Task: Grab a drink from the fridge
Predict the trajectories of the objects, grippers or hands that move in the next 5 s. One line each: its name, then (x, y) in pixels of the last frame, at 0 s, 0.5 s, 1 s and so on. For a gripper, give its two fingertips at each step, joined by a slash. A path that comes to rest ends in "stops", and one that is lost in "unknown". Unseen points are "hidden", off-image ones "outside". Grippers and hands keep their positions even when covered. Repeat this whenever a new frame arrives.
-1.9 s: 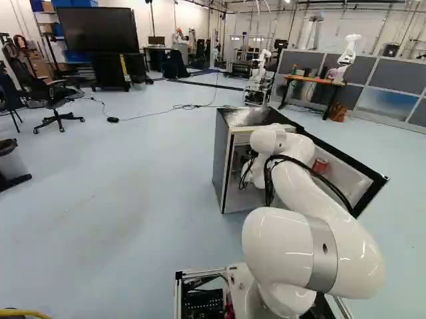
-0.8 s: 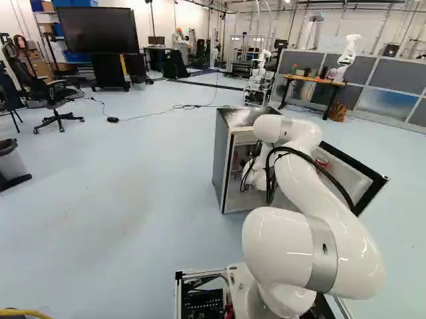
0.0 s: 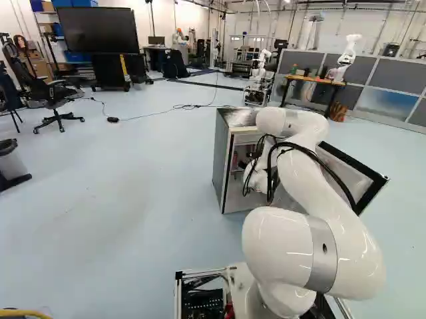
robot gripper: (239, 163)/(252, 159) (238, 164)/(252, 160) (238, 165)/(252, 161) (239, 166)/(252, 161) (239, 166)/(252, 160) (239, 166)/(251, 160) (237, 165)/(249, 159) (236, 164)/(248, 158) (234, 163)/(246, 157) stops

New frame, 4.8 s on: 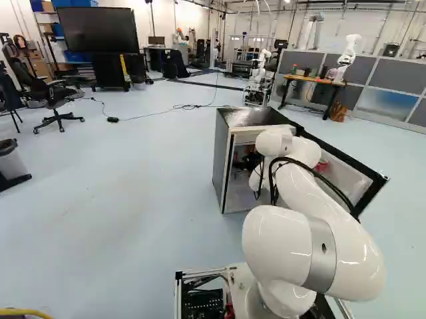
red soda can: (236, 159) (236, 159) (236, 158) (237, 157) (238, 157) (240, 161) (242, 165) (245, 167) (249, 168) (253, 169) (252, 166)
robot gripper: (232, 162)/(243, 156) (232, 161)/(242, 156) (232, 160)/(241, 156) (233, 159)/(241, 155) (235, 159)/(243, 155) (237, 163)/(244, 159) (239, 167)/(247, 163) (242, 169)/(250, 165) (246, 170)/(254, 166) (250, 170)/(258, 166) (249, 167)/(258, 163)

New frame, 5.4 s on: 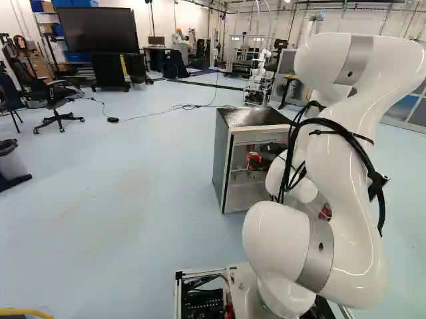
red soda can: (253, 161) (256, 155) (260, 149) (266, 144) (267, 136) (268, 128) (265, 122) (261, 118) (259, 116) stops
robot gripper: (250, 162)/(259, 158) (252, 156)/(262, 152) (256, 151)/(266, 147) (261, 145)/(272, 141) (261, 138)/(273, 134) (261, 130)/(274, 126) (258, 123)/(271, 119) (255, 120)/(267, 116) (252, 118)/(265, 113) (250, 118)/(265, 112) (247, 118)/(266, 111)

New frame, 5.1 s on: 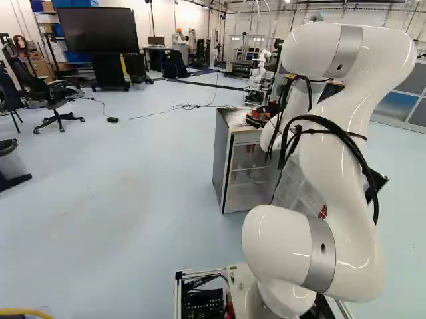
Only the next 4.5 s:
robot gripper: (246, 118)/(266, 111) (254, 119)/(273, 112) (262, 120)/(281, 112) (270, 122)/(288, 113) (284, 123)/(303, 115) (298, 125)/(317, 118) (312, 128)/(331, 121) (323, 131)/(342, 125) (332, 135)/(351, 130) (339, 138)/(358, 133)

